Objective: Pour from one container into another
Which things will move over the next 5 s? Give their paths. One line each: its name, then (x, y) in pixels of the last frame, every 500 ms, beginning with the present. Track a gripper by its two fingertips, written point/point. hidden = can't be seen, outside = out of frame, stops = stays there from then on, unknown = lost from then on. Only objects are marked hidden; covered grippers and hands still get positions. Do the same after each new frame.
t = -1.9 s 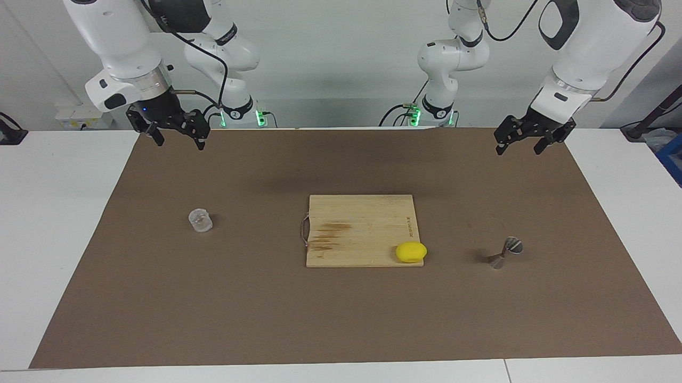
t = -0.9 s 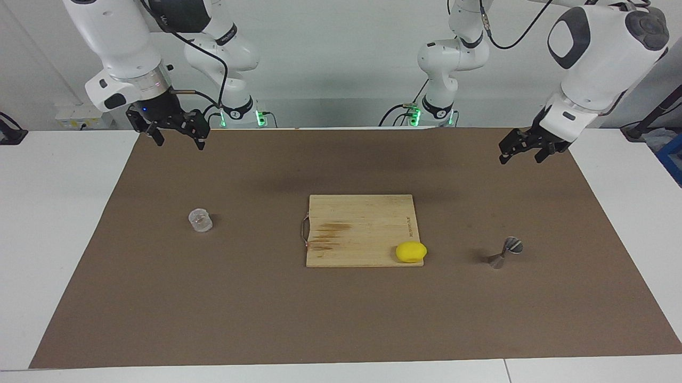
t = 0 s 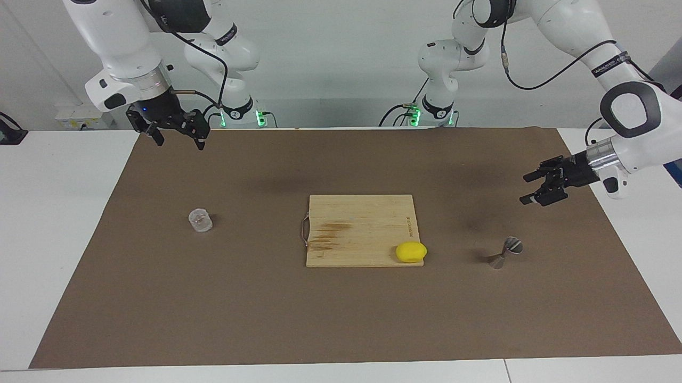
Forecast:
robot's left gripper: (523, 201)/(525, 181) (534, 230)/(517, 203) (544, 241)/(518, 216) (545, 250)/(517, 226) (534, 253)/(506, 228) (528, 257)/(501, 234) (528, 259)/(501, 236) (525, 259)/(502, 239) (525, 259)/(502, 239) (523, 258)/(504, 242) (523, 258)/(508, 246)
robot's right gripper: (163, 143)/(201, 147) (163, 143)/(201, 147) (163, 143)/(201, 147) (163, 143)/(201, 147) (163, 143)/(201, 147) (163, 143)/(201, 147) (163, 143)/(201, 147) (163, 143)/(201, 147) (161, 143)/(198, 147) (158, 141)/(193, 150) (177, 136)/(196, 156)

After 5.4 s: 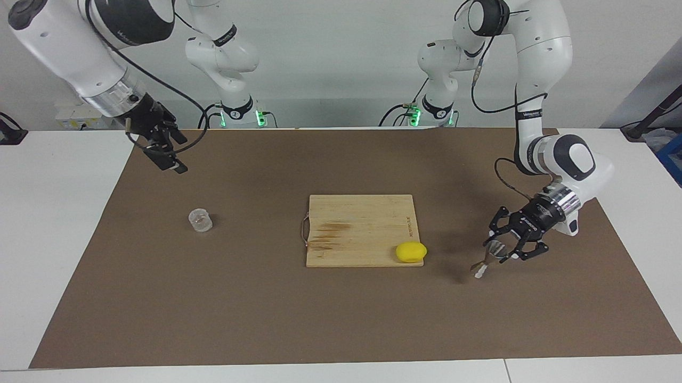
metal jigger: (489, 259) (427, 249) (360, 236) (341, 231) (329, 231) stops
small clear glass: (200, 220) (200, 220) (200, 220) (200, 220) (200, 220) (200, 220) (200, 220) (200, 220) (201, 219) (208, 215) (229, 216)
robot's left gripper: (499, 261)/(485, 246) (415, 245)/(407, 228) (353, 235)/(347, 219) (331, 231)/(326, 216) (329, 232)/(324, 218) (325, 232)/(319, 218) (326, 234)/(320, 219) (331, 238)/(322, 218) (343, 243)/(330, 216) (367, 241)/(357, 212) (411, 240)/(405, 213)
robot's right gripper: (184, 144)/(184, 170) (178, 172)/(170, 201) (174, 195)/(168, 223) (181, 210)/(178, 236) (193, 212)/(190, 237) (197, 211)/(195, 236) (202, 211)/(200, 235) (204, 211)/(202, 234) (206, 217)/(205, 230) (206, 214)/(204, 228) (232, 213)/(229, 228)

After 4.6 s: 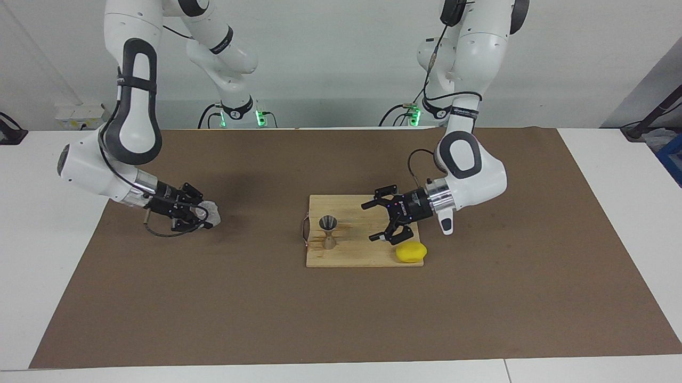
small clear glass: (209, 214) (233, 217) (257, 218) (289, 222) (308, 224) stops
robot's left gripper: (371, 239)/(362, 210) (418, 240)/(413, 214) (474, 250)/(478, 229) (498, 231)/(525, 218) (494, 175)/(529, 171) (502, 153)/(537, 151) (502, 147)/(538, 146) (504, 147)/(539, 147) (501, 148)/(536, 147) (506, 148)/(541, 147) (507, 150)/(542, 150)
robot's right gripper: (211, 213)/(209, 227) (236, 215)/(233, 230) (269, 219)/(265, 235) (292, 226)/(290, 242) (303, 225)/(304, 240) (305, 224)/(308, 238) stops

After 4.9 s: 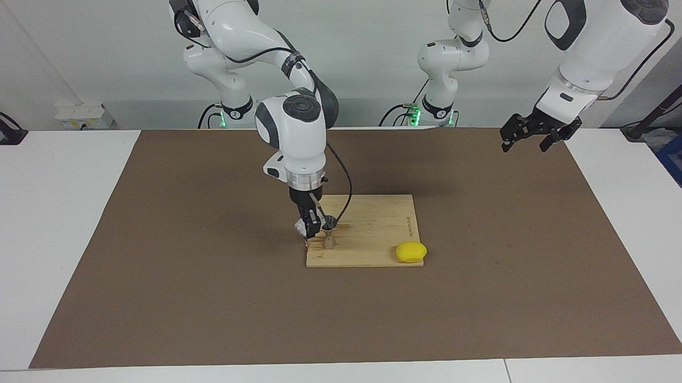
small clear glass: (308, 224) (309, 224) (308, 224) (298, 226) (262, 225) (239, 222) stops
robot's right gripper: (305, 223)/(310, 236) (307, 222)/(311, 235) (304, 222)/(307, 237) (291, 226)/(290, 242) (259, 225)/(257, 241) (240, 220)/(238, 234) (242, 221)/(240, 235) (244, 220)/(242, 234) (240, 214)/(235, 238) (226, 205)/(224, 227) (213, 202)/(228, 216)

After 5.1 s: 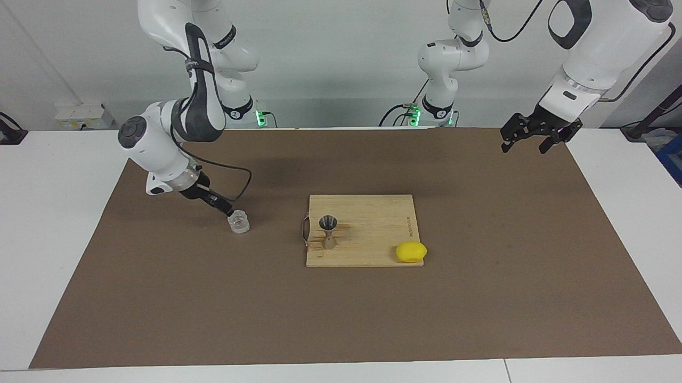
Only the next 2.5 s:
robot's right gripper: (211, 202)/(230, 214) (208, 191)/(236, 199) (178, 165)/(211, 172) (162, 146)/(200, 152) (161, 138)/(200, 143) (169, 138)/(206, 141)

